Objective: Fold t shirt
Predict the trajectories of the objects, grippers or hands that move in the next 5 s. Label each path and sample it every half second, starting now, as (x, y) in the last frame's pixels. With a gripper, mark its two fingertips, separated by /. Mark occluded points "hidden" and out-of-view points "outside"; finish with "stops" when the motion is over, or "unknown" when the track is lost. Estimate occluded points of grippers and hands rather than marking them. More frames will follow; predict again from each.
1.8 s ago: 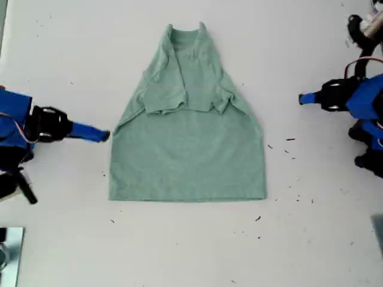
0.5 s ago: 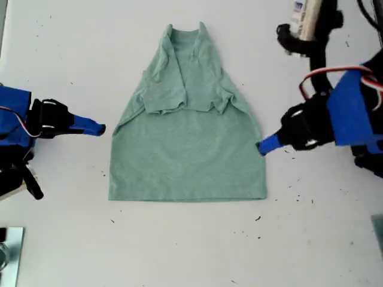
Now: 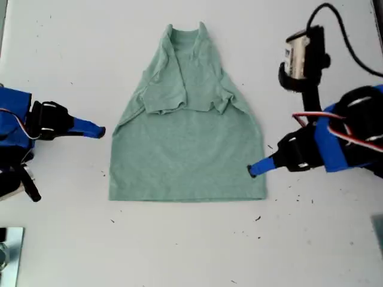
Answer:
green t-shirt: (187, 133) (187, 133) (199, 137) (193, 140) stops
robot's left gripper: (103, 135)/(103, 135) (103, 138)/(103, 138) (103, 138)/(103, 138) (103, 138)/(103, 138) (103, 138)/(103, 138) (103, 138)/(103, 138) (103, 138)/(103, 138) (90, 151)/(90, 151) (99, 184)/(99, 184) (109, 192)/(127, 195) (121, 193)/(140, 196)
robot's right gripper: (292, 157)/(259, 165) (279, 171)/(256, 174) (280, 173)/(278, 174) (257, 179)/(255, 179) (225, 189)/(208, 196) (237, 181)/(212, 193) (305, 129)/(302, 129) (306, 127)/(304, 127) (303, 125)/(301, 125) (302, 125)/(300, 125) (301, 128)/(299, 129)

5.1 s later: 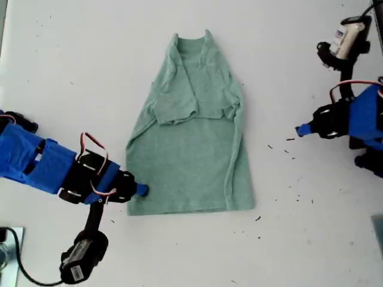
green t-shirt: (190, 140) (183, 142) (174, 148) (176, 144) (178, 142) (178, 142) (178, 142) (178, 142) (178, 142) (178, 144) (177, 155)
robot's left gripper: (123, 194)/(141, 196) (124, 195)/(124, 195) (127, 195)/(127, 196) (184, 198)/(197, 204) (144, 185)/(154, 188) (89, 171)/(89, 171) (93, 181)/(99, 181) (140, 221)/(157, 230) (138, 207)/(157, 215) (159, 207)/(160, 208) (165, 244)/(166, 245)
robot's right gripper: (301, 129)/(299, 129) (301, 129)/(299, 130) (300, 129)/(298, 130) (300, 130)/(298, 131) (300, 131)/(298, 131) (300, 131)/(299, 132) (300, 141)/(286, 145) (228, 189)/(206, 205) (222, 197)/(201, 211) (219, 206)/(217, 207) (219, 219)/(218, 220)

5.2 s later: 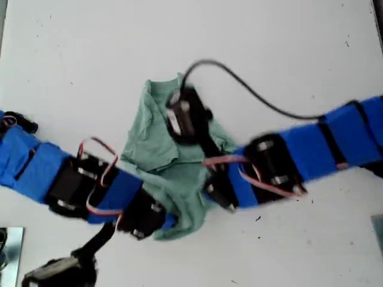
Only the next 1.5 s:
green t-shirt: (177, 161) (174, 132) (174, 121) (174, 112)
robot's left gripper: (172, 225)/(172, 225) (163, 127)/(164, 127) (112, 42)/(119, 32) (98, 85)/(100, 80)
robot's right gripper: (210, 188)/(209, 189) (196, 107)/(193, 109) (213, 37)/(204, 35) (285, 88)/(276, 87)

